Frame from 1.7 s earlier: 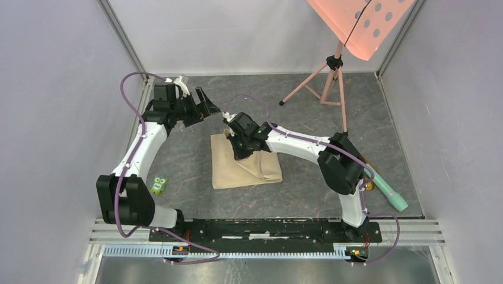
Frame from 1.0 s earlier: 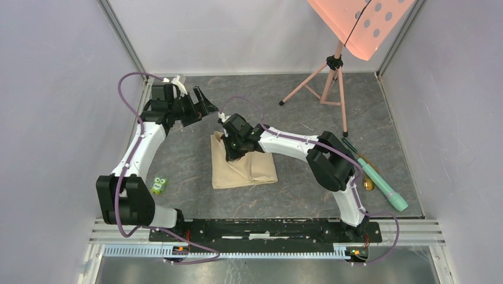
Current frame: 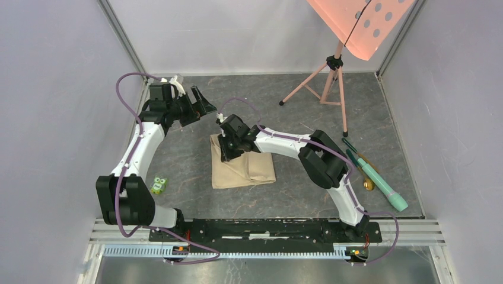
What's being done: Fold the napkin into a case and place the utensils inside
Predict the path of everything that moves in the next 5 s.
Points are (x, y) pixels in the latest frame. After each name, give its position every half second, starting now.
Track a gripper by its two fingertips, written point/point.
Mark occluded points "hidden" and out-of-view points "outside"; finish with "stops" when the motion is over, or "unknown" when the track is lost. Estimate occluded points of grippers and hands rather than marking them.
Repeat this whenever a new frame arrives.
beige cloth napkin: (243, 159) (243, 159) (243, 159) (243, 159) (243, 160) (243, 160) (253, 157) (260, 155) (261, 158) (264, 165) (264, 166)
robot's left gripper: (200, 117)/(215, 109) (203, 119)/(218, 111) (206, 143)/(223, 138) (201, 153)/(219, 148) (196, 146)/(215, 142) (199, 149)/(217, 144) (213, 148)/(230, 141) (223, 141)/(238, 134) (229, 156)/(241, 152) (229, 181)/(240, 177) (233, 189)/(241, 185)
robot's right gripper: (223, 159)/(225, 158) (234, 161)/(246, 155) (246, 164)/(257, 159) (242, 160)/(249, 157) (219, 176)/(226, 173) (226, 171)/(234, 166) (262, 174)/(266, 171) (269, 125)/(282, 119) (278, 159)/(291, 152) (289, 173)/(301, 169) (291, 189)/(301, 188)

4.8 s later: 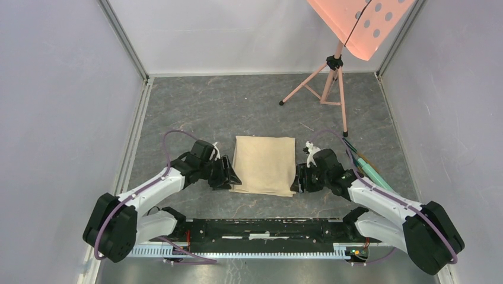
robot's left gripper: (232, 187)/(241, 183) (235, 190)/(241, 188) (233, 190)/(240, 188) (232, 192)/(238, 190) (235, 188)/(235, 188) (231, 184)/(231, 184) (229, 188)/(231, 187) (235, 179)/(238, 178) (233, 189)/(235, 189) stops
robot's right gripper: (291, 188)/(301, 187) (290, 191)/(297, 190) (292, 191)/(295, 191) (294, 191)/(294, 191) (293, 190)/(293, 190) (290, 190)/(290, 190) (289, 192)/(294, 191) (281, 183)/(285, 182) (265, 172)/(271, 170) (230, 157)/(234, 156) (232, 139)/(235, 138)

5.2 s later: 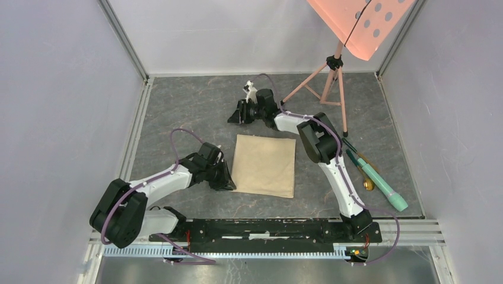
robot's left gripper: (233, 188)/(235, 187) (241, 166)/(249, 163) (237, 182)/(244, 180) (234, 185)/(242, 182) (241, 147)/(250, 142) (234, 146)/(242, 140) (236, 165)/(247, 159) (236, 185)/(247, 181) (224, 179)/(241, 173) (241, 188)/(254, 184) (238, 196)/(253, 193)
robot's right gripper: (229, 121)/(234, 120) (253, 128)/(261, 125) (282, 147)/(287, 147) (286, 138)/(292, 137) (280, 139)/(286, 138) (283, 141)/(289, 140) (275, 157)/(281, 155) (283, 156)/(291, 153) (289, 167)/(302, 165) (295, 175)/(307, 174) (305, 176)/(311, 176)

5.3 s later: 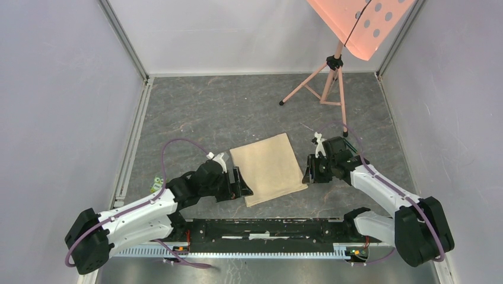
robot's left gripper: (237, 196)/(252, 192) (236, 196)/(251, 192) (236, 195)/(251, 192) (235, 195)/(251, 192) (237, 198)/(247, 196) (238, 202)/(245, 200) (239, 204)/(247, 202) (241, 205)/(246, 203) (242, 205)/(246, 204) (242, 205)/(246, 204) (235, 200)/(243, 197)
robot's right gripper: (303, 181)/(308, 181) (301, 182)/(306, 182) (300, 181)/(303, 181) (302, 182)/(303, 182) (288, 175)/(288, 175) (257, 157)/(257, 157) (246, 156)/(246, 156) (240, 150)/(240, 150) (239, 149)/(239, 149) (237, 149)/(240, 149) (252, 132)/(258, 131)

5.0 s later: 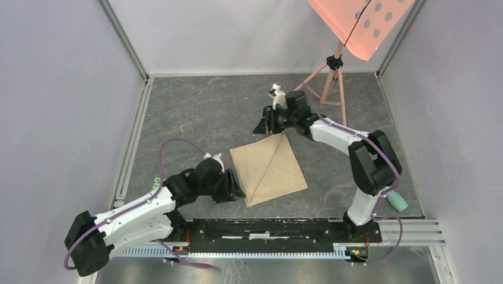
robot's left gripper: (236, 198)/(244, 195) (242, 151)/(247, 148) (236, 155)/(238, 154) (236, 155)/(237, 154) (235, 155)/(236, 154) (235, 155)/(235, 155) (235, 155)/(235, 155) (235, 154)/(235, 154) (227, 137)/(232, 135) (191, 128)/(200, 124) (191, 130)/(201, 125)
robot's right gripper: (255, 131)/(261, 130) (270, 134)/(274, 134) (270, 136)/(274, 136) (272, 132)/(278, 132) (276, 134)/(283, 134) (250, 178)/(254, 176) (244, 194)/(246, 193) (244, 198)/(248, 195) (245, 198)/(251, 192) (238, 192)/(243, 188) (240, 194)/(246, 190)

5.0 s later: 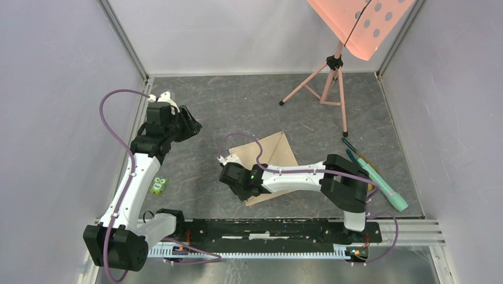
beige cloth napkin: (267, 169) (267, 169) (267, 168) (267, 166) (267, 164) (262, 164) (239, 165) (215, 171) (217, 179) (225, 177) (230, 176)
robot's left gripper: (191, 130)/(201, 125) (192, 130)/(201, 126) (192, 130)/(201, 126) (214, 154)/(224, 146) (234, 170)/(240, 160) (238, 166)/(242, 159) (233, 155)/(233, 155) (182, 135)/(182, 135) (235, 155)/(235, 155) (245, 139)/(256, 138) (226, 145)/(241, 144)
robot's right gripper: (241, 195)/(247, 190) (241, 198)/(249, 191) (248, 191)/(248, 191) (250, 185)/(250, 185) (255, 184)/(255, 184) (254, 182)/(254, 182) (248, 184)/(248, 184) (192, 181)/(192, 181) (247, 183)/(247, 183) (262, 192)/(268, 189) (256, 190)/(267, 183)

